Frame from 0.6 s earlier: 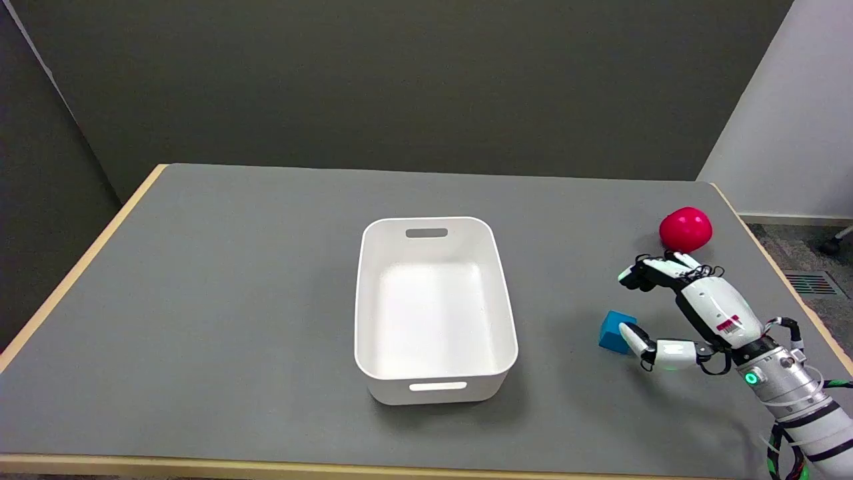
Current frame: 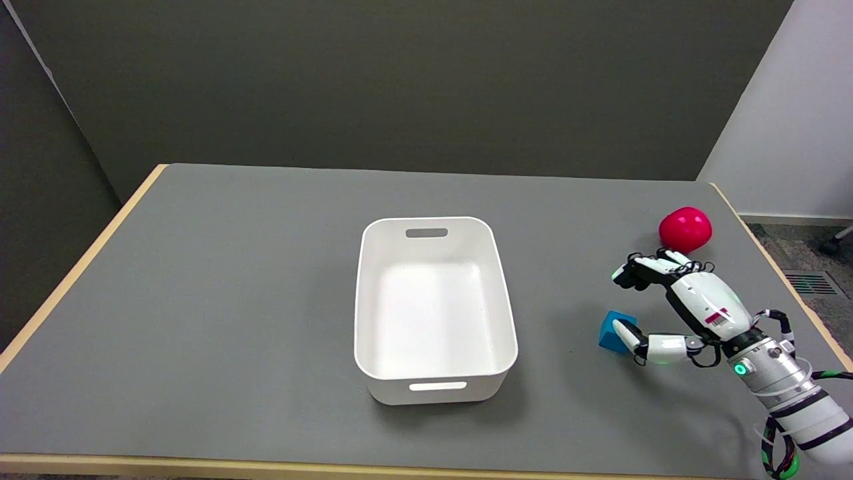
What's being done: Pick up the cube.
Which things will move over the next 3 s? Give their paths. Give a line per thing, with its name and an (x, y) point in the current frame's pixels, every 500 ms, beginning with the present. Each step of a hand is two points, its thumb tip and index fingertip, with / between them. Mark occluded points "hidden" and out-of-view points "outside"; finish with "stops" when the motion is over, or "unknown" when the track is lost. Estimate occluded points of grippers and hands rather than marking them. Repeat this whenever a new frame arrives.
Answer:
white five-fingered robot hand: (614, 321)/(613, 279) (608, 327)/(606, 285) (606, 332)/(605, 289) (605, 338)/(604, 295) (604, 342)/(604, 300) (602, 343)/(606, 309) (598, 341)/(609, 317)

